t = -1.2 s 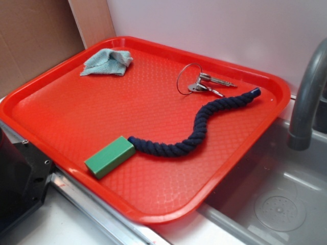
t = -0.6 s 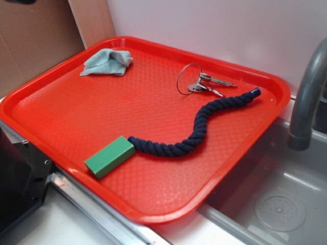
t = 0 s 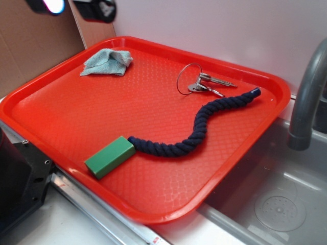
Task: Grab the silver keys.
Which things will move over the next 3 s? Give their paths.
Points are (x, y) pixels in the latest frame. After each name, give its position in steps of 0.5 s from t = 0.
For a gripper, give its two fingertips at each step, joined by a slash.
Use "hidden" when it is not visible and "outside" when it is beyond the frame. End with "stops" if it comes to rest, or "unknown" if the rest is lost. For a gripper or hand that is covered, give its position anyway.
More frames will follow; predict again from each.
silver keys on a ring: (202, 83) (202, 83) (202, 83) (203, 83) (205, 84) (185, 83) (143, 45)
robot's right gripper: (63, 12)/(103, 16) (137, 44)/(173, 56) (170, 71)/(201, 86) (188, 80)/(216, 95) (193, 86)/(206, 94) (179, 79)/(188, 83) (130, 26)/(140, 28)

